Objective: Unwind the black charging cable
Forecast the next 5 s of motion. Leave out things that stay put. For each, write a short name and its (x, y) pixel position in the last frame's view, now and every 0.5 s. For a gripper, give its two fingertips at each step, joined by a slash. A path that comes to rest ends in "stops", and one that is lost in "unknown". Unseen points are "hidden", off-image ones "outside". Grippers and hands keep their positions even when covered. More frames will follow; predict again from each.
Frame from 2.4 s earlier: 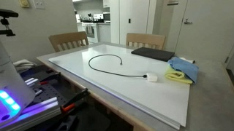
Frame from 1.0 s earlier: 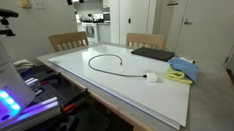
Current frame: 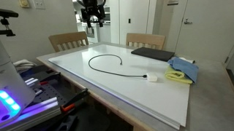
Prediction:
gripper: (102, 27)/(91, 27) (101, 27)/(90, 28) (102, 32)/(91, 32) (109, 41)/(98, 41) (119, 49)/(108, 49) (125, 52)/(113, 50) (124, 51)/(112, 50) (125, 52)/(113, 51) (126, 54)/(113, 54) (125, 58)/(113, 58) (124, 62)/(111, 62)

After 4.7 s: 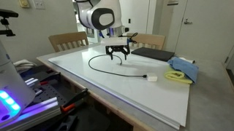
black charging cable: (113, 68) (113, 68) (113, 68) (113, 68) (113, 68) (113, 68) (112, 68) (112, 67) (112, 66) (110, 65) (109, 64)
gripper: (125, 59)/(113, 59) (124, 62)/(111, 63) (124, 62)/(111, 63) (125, 62)/(113, 63) (126, 63)/(114, 63) (121, 62)/(115, 63) (118, 62)/(117, 62) (118, 56)/(118, 56) (119, 56)/(118, 56) (113, 51)/(113, 51) (108, 48)/(108, 48)

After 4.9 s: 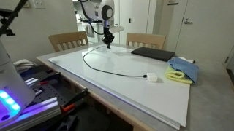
black charging cable: (109, 64) (108, 64) (107, 64) (107, 63) (105, 63) (103, 63) (102, 63) (100, 63) (99, 64) (99, 65) (99, 66)
gripper: (108, 48)/(108, 48) (107, 48)/(107, 48) (103, 44)/(102, 44) (102, 45)/(102, 45) (97, 42)/(97, 42) (93, 42)/(93, 42) (91, 42)/(91, 42) (84, 44)/(84, 44) (82, 44)/(82, 44) (77, 45)/(77, 45) (75, 44)/(79, 46)

